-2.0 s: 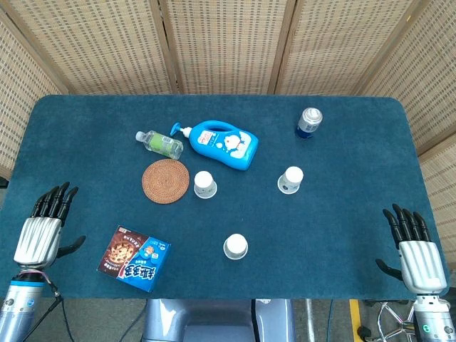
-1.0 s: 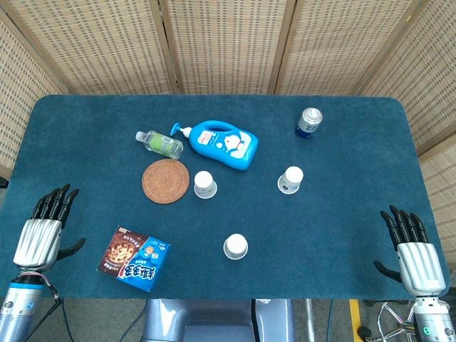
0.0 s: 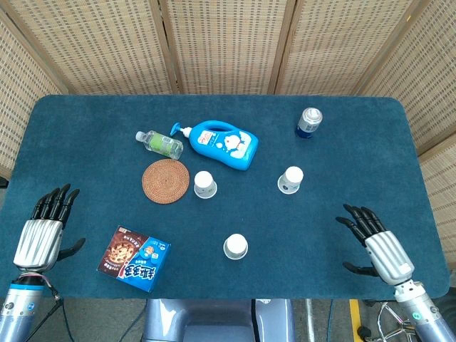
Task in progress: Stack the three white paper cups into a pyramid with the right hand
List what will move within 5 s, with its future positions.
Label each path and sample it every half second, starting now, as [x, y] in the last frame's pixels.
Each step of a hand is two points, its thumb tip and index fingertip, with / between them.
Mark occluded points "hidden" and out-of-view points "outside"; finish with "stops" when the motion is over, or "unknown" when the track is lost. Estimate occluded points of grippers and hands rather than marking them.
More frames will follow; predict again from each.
white paper cup: [236, 247] [236, 247] [236, 247] [236, 247] [236, 247] [236, 247] [238, 251] [242, 244] [240, 224] [237, 204] [236, 191]
left robot hand: [85, 239]/[78, 190] [82, 236]/[76, 187] [83, 236]/[78, 187] [80, 236]/[72, 186] [77, 235]/[67, 185] [77, 236]/[67, 185] [78, 235]/[68, 185] [76, 234]/[66, 184] [78, 234]/[68, 184] [74, 233]/[64, 183] [71, 230]/[59, 180]
right robot hand: [343, 264]/[336, 219] [311, 252]/[299, 209] [286, 252]/[269, 209] [262, 256]/[242, 218] [251, 261]/[230, 225] [250, 260]/[232, 228] [250, 261]/[236, 237] [252, 254]/[241, 234] [249, 232]/[239, 211] [244, 212]/[237, 190] [241, 198]/[236, 176]

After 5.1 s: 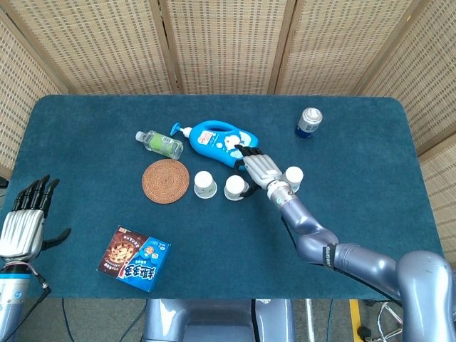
white paper cup: [290, 180] [290, 180] [290, 180] [290, 180] hidden [290, 180] [290, 180] [289, 180] [284, 177] [271, 170] [243, 174]
left robot hand: [70, 229]/[58, 180] [69, 229]/[57, 179] [70, 229]/[58, 180] [71, 231]/[59, 181] [73, 233]/[61, 183] [75, 233]/[64, 183] stops
right robot hand: [241, 195]/[236, 173] [238, 192]/[233, 170] [237, 191]/[231, 164] [248, 192]/[239, 155] [274, 190]/[268, 151] [295, 187]/[291, 151] [296, 188]/[293, 160] [291, 188]/[289, 166] [284, 186]/[283, 164] [272, 180]/[269, 157] [245, 184]/[239, 161]

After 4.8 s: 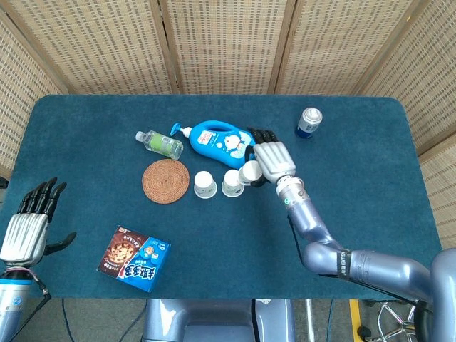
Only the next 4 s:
white paper cup: [250, 173] [233, 175] [224, 176] [219, 178] [220, 177] stops
left robot hand: [76, 233]/[66, 183] [75, 232]/[65, 183] [76, 233]/[67, 184] [77, 234]/[68, 185] [78, 234]/[71, 185] [79, 235]/[73, 187] [81, 236]/[75, 188] [83, 238]/[77, 189] [81, 242]/[76, 193]
right robot hand: [252, 184]/[247, 160] [235, 185]/[228, 162] [226, 186]/[219, 163] [221, 188]/[214, 164] [220, 187]/[214, 161] [228, 184]/[215, 145] [286, 192]/[279, 144] [352, 224]/[355, 174] [373, 252]/[380, 202]

